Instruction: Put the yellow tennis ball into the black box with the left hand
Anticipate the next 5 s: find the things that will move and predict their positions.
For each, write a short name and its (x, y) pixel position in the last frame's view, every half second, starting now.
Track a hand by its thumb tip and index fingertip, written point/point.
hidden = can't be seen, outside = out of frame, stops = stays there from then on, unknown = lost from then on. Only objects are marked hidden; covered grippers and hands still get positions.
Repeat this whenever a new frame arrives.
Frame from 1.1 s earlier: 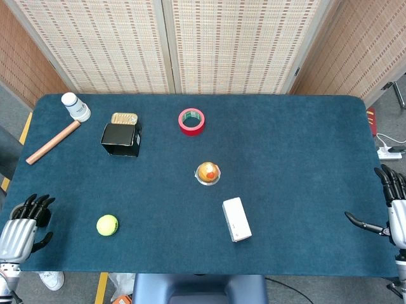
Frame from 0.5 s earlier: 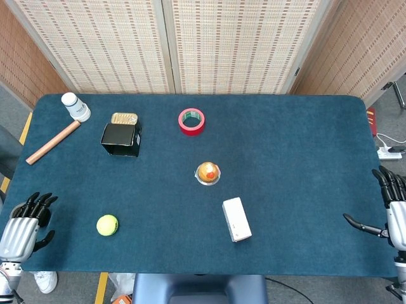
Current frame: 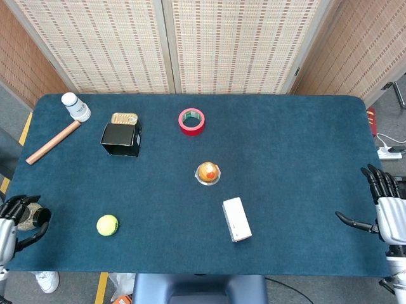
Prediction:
yellow tennis ball: (107, 225) (107, 225) (107, 225) (107, 225) (107, 225) (107, 225) (109, 215) (114, 205) (116, 198) (119, 187) (122, 170)
left robot hand: (48, 223)/(40, 197) (42, 225)/(34, 229) (71, 257)/(63, 263) (100, 260)/(93, 266) (119, 256)/(112, 262) (119, 241)/(112, 248) (124, 229)/(117, 236) (126, 216)/(119, 223) (129, 209)/(122, 215) (131, 201)/(125, 206) (135, 186)/(130, 187)
right robot hand: (336, 213)/(362, 168) (335, 213)/(360, 170) (332, 215)/(356, 170) (331, 215)/(353, 171) (330, 216)/(351, 172) (332, 215)/(353, 170) (330, 213)/(351, 170) (326, 212)/(347, 169) stops

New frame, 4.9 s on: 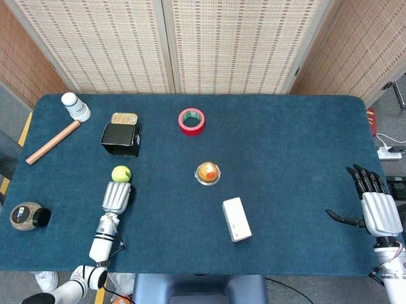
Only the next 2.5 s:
yellow tennis ball: (121, 175) (125, 153) (119, 144) stops
left robot hand: (133, 188)/(128, 192) (144, 176)/(140, 167) (143, 174)/(139, 149) (143, 181)/(140, 156) (135, 186)/(132, 163) (124, 190)/(121, 167)

